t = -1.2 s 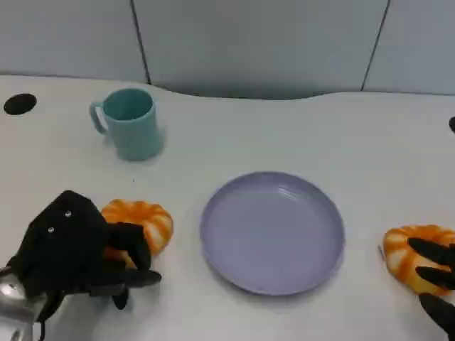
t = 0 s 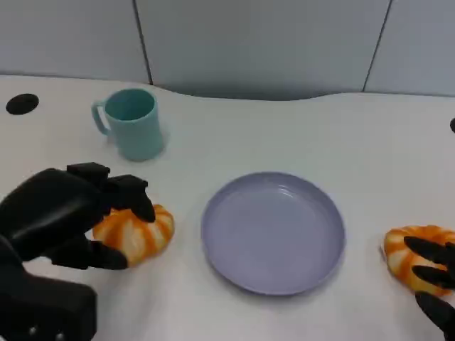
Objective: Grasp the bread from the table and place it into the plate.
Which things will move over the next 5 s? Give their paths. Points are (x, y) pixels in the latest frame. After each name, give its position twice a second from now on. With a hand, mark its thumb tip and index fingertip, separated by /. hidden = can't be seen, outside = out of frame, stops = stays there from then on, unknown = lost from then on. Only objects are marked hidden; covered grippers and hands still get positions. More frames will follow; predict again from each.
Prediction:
orange striped ring bread: (134, 232) (134, 232) (134, 230) (140, 218) (152, 204) (158, 202) (152, 159) (198, 163) (259, 181) (282, 190) (282, 191)
left robot hand: (126, 263)/(152, 220) (118, 244)/(165, 187) (121, 239)/(158, 196) (126, 230)/(153, 197) (136, 219)/(159, 188) (140, 216)/(162, 187) (131, 177)/(155, 145) (174, 181)/(204, 149) (231, 198)/(268, 168) (252, 204)/(292, 178) (249, 202)/(290, 183)

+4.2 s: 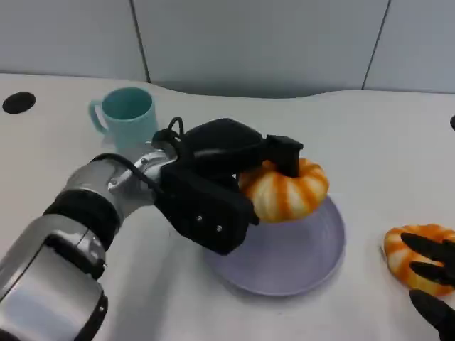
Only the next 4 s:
orange striped ring bread: (283, 189) (282, 190) (281, 191) (275, 193) (262, 194) (279, 213) (293, 226) stops
left robot hand: (254, 205)/(293, 175) (251, 203)/(291, 180) (247, 201)/(290, 185) (243, 199)/(284, 190) (237, 199)/(271, 194) (231, 200)/(269, 195) (219, 190)/(261, 169) (171, 196)/(194, 167) (147, 235)/(143, 218)

